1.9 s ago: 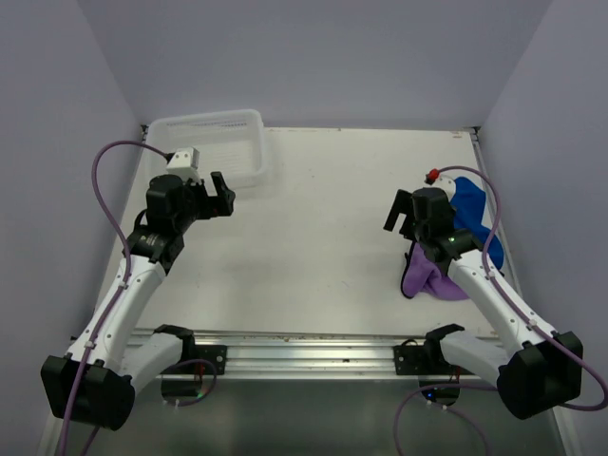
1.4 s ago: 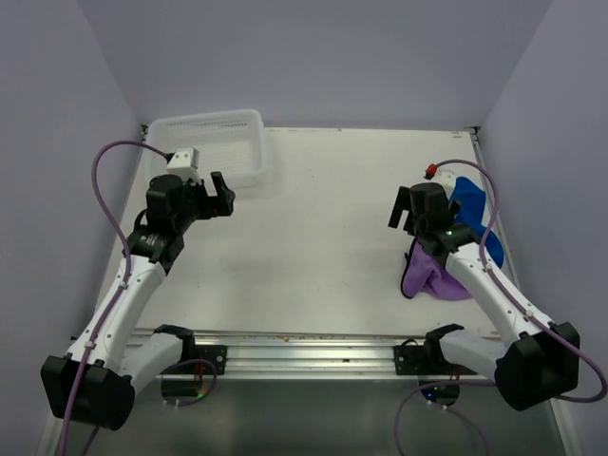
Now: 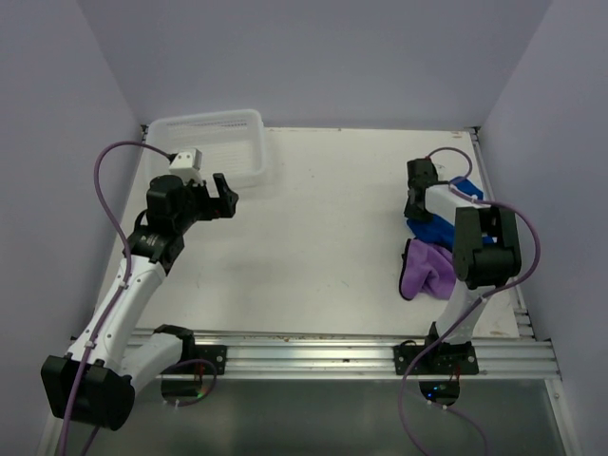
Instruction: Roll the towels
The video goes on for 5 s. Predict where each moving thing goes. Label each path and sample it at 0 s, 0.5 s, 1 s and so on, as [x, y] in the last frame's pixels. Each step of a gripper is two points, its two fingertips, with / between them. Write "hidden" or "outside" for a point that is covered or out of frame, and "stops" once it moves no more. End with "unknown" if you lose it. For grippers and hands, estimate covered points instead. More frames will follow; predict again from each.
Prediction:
blue towel: [455, 220] [427, 206] [406, 174] [351, 206] [313, 255] stops
purple towel with black trim: [434, 269] [429, 267] [427, 266] [427, 266] [428, 265] [433, 261] [438, 256] [441, 254] stops
robot's left gripper: [204, 196]/[236, 196] [205, 196]/[237, 196] [206, 196]/[237, 196] [204, 194]/[236, 194] [200, 193]/[232, 192] [226, 211]/[253, 211] [251, 232]/[277, 232] [245, 235]/[273, 234] [210, 232]/[240, 220] [200, 240]/[228, 224] [202, 244]/[230, 229]
robot's right gripper: [415, 218]/[420, 220] [413, 190]/[416, 191] [417, 144]/[420, 145] [358, 154]/[360, 154] [320, 238]/[336, 232] [399, 251]/[415, 254] [407, 264]/[412, 266] [415, 203]/[435, 213] [320, 204]/[332, 204] [269, 229]/[279, 227] [269, 232]/[278, 230]

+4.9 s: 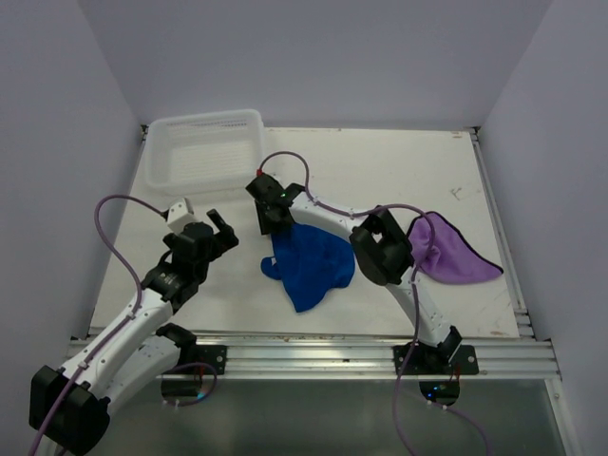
blue towel: [313, 255] [313, 255] [316, 256] [318, 258] [318, 257] [313, 248] [286, 218] [275, 207] [265, 206] [268, 222] [275, 230]
robot's left gripper: [202, 244]/[230, 228] [204, 251]/[233, 237] [239, 262]/[262, 256] [258, 265]/[271, 262] [272, 263]/[272, 263] [246, 218]/[246, 218] [181, 196]/[181, 196] [153, 178]/[153, 178] [142, 173]/[142, 173] [138, 189]/[138, 189] [167, 203]/[167, 203]
robot's right gripper: [268, 232]/[278, 230] [275, 232]/[277, 232] [295, 222]/[295, 222] [316, 228]/[316, 228] [323, 230]/[323, 230] [369, 205]/[369, 205] [395, 193]/[395, 193] [393, 158]/[393, 158] [394, 152]/[394, 152] [405, 170]/[405, 170] [382, 176]/[382, 176]

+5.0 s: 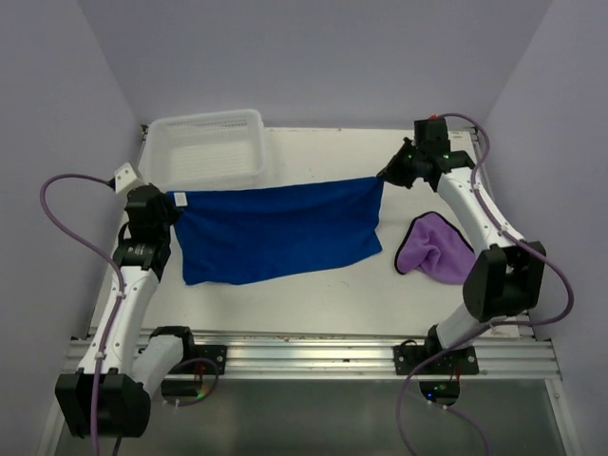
robot's left gripper: [167, 202]/[167, 202] [169, 195]/[169, 195] [172, 204]/[172, 204] [172, 217]/[172, 217] [173, 229]/[173, 229] [176, 240]/[176, 240] [179, 247]/[179, 247] [180, 248]/[180, 248] [174, 249]/[181, 243] [174, 245]/[184, 236] [175, 234]/[187, 225]
robot's right gripper: [380, 176]/[380, 176] [368, 163]/[368, 163] [368, 184]/[368, 184] [372, 194]/[372, 194] [374, 211]/[374, 211] [376, 223]/[376, 223] [375, 229]/[377, 230] [376, 223]/[385, 230] [374, 222]/[383, 229] [372, 222]/[380, 227] [362, 220]/[365, 222]

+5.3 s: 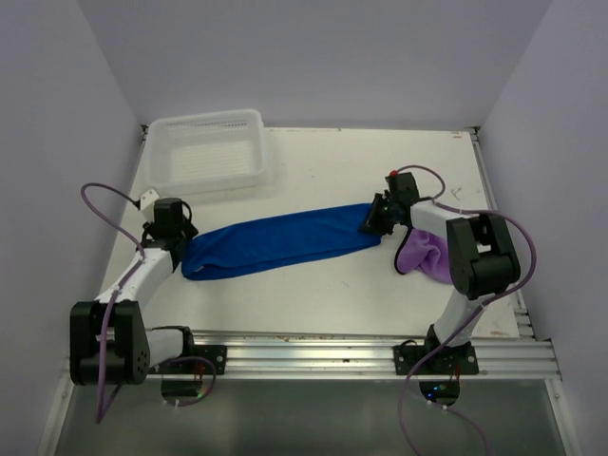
robot's left gripper: [174, 238]/[186, 228] [177, 242]/[187, 234] [180, 238]/[183, 236] [177, 229]/[177, 229] [171, 228]/[171, 228] [168, 228]/[168, 228] [165, 225]/[174, 218] [181, 239]/[189, 232] [186, 248]/[192, 243] [183, 248]/[184, 248] [176, 249]/[186, 240]
robot's right gripper: [360, 229]/[362, 230] [360, 228]/[362, 229] [360, 228]/[362, 228] [360, 227]/[362, 228] [360, 227]/[362, 228] [359, 226]/[361, 227] [356, 225]/[360, 227] [365, 219]/[371, 221] [369, 227]/[374, 228] [369, 230]/[374, 231] [371, 233]/[375, 234]

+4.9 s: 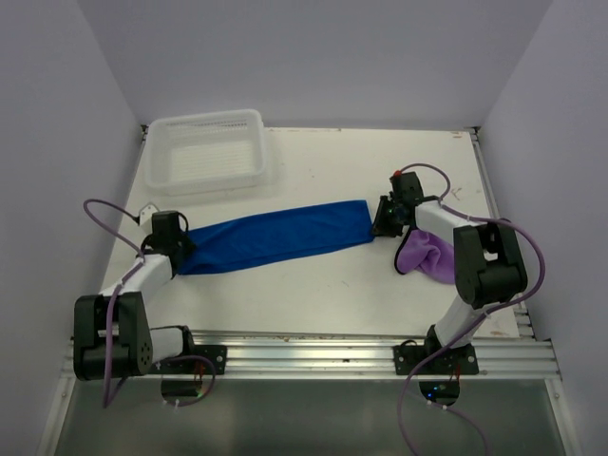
robot's left gripper: [178, 252]/[187, 244] [189, 237]/[201, 227] [209, 256]/[221, 247] [206, 270]/[216, 260] [200, 268]/[209, 260] [201, 263]/[204, 260] [202, 261]/[202, 261] [205, 259]/[205, 259] [203, 273]/[209, 267] [192, 260]/[212, 242] [183, 222]/[210, 204]

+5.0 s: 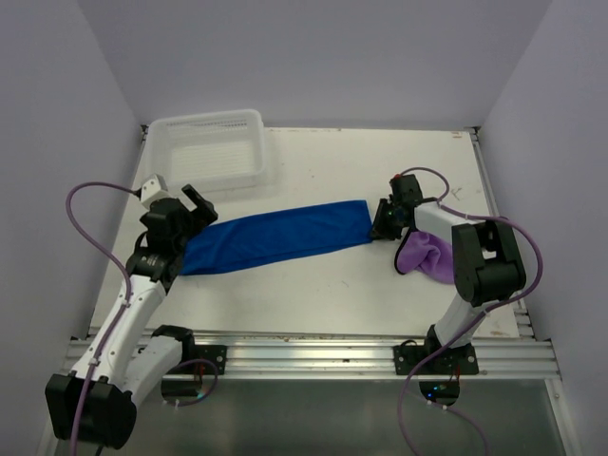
blue towel: [274, 237] [280, 238] [288, 239] [294, 239] [298, 240] [290, 241] [285, 243] [281, 244] [279, 245] stops
robot's left gripper: [183, 222]/[210, 204] [181, 197]/[212, 182] [189, 198]/[220, 188] stops
robot's right gripper: [369, 236]/[373, 238] [375, 238]/[375, 238] [418, 213]/[418, 213] [396, 207]/[396, 207] [347, 194]/[347, 194] [311, 203]/[311, 203] [283, 220]/[283, 220] [265, 223]/[265, 223] [255, 235]/[255, 235] [244, 241]/[244, 241] [238, 256]/[238, 256]

